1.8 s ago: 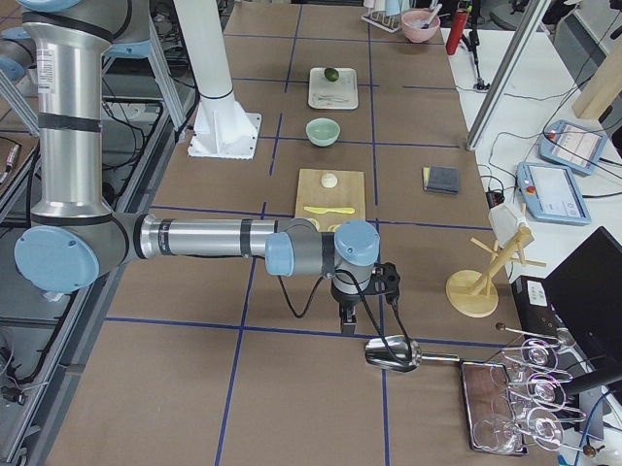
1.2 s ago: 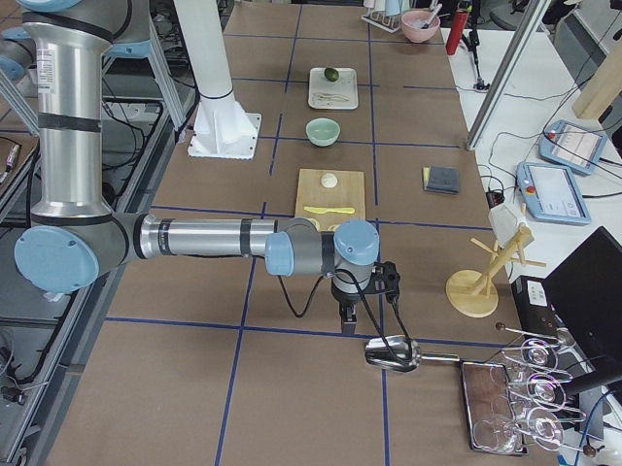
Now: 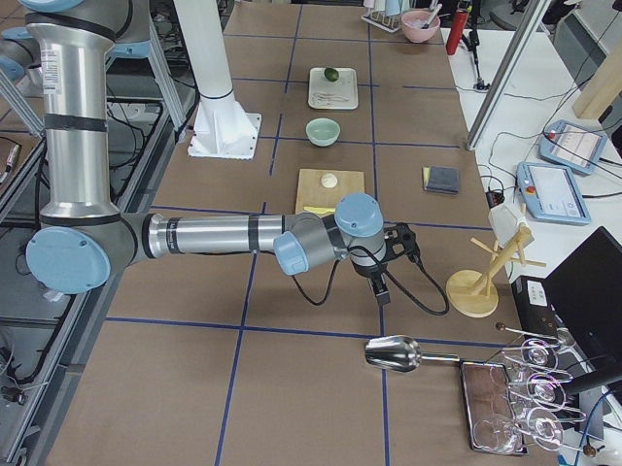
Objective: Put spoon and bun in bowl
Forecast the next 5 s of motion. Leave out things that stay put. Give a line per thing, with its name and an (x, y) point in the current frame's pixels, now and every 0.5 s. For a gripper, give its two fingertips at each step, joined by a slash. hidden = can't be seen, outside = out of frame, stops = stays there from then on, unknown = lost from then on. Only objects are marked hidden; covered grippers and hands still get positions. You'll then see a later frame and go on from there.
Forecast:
white spoon: (329, 98) (329, 98) (329, 98) (329, 98) (329, 98) (329, 98) (329, 98) (329, 98) (329, 98) (331, 111) (332, 127)
robot's left gripper: outside/(366, 2) (367, 35)/(359, 42) (355, 64)/(349, 74) (343, 84)/(340, 95) (338, 90)/(335, 101) (336, 93)/(333, 103) (336, 97)/(335, 101) (336, 97)/(336, 99) (338, 101)/(339, 103) (331, 117)/(332, 119) (327, 120)/(329, 124)

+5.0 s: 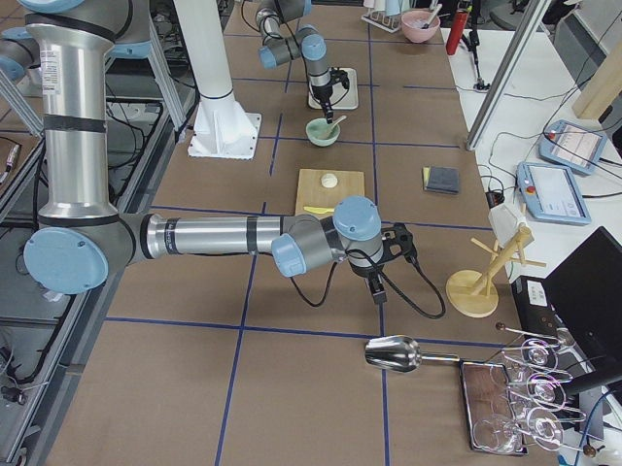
white bun: (328, 180) (328, 180) hidden hidden hidden hidden (328, 180) (328, 180) (328, 179) (324, 163) (319, 146)
robot's left gripper: (327, 120)/(329, 124) (328, 108)/(327, 120) (350, 73)/(342, 85) (367, 31)/(361, 41) (366, 5)/(361, 14) outside outside stops
robot's right gripper: (366, 265)/(378, 296) (368, 260)/(380, 290) (370, 234)/(382, 263) (364, 209)/(375, 236) (366, 172)/(376, 196) (359, 148)/(367, 169) (342, 156)/(348, 174) (332, 168)/(337, 181) (330, 176)/(332, 180) (332, 154)/(333, 155) (327, 122)/(327, 123)

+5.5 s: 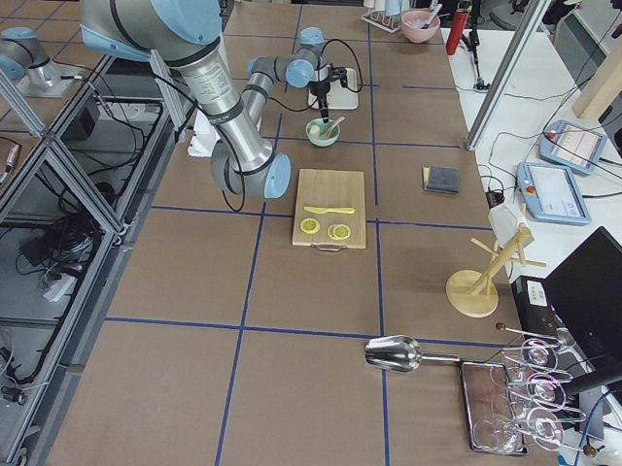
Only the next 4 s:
robot's right gripper: (325, 115)/(326, 123) (333, 106)/(337, 120) (337, 104)/(341, 118) (340, 110)/(345, 124) (372, 133)/(380, 149) (385, 199)/(400, 220) (364, 243)/(375, 271) (340, 269)/(345, 301) (330, 278)/(332, 311)

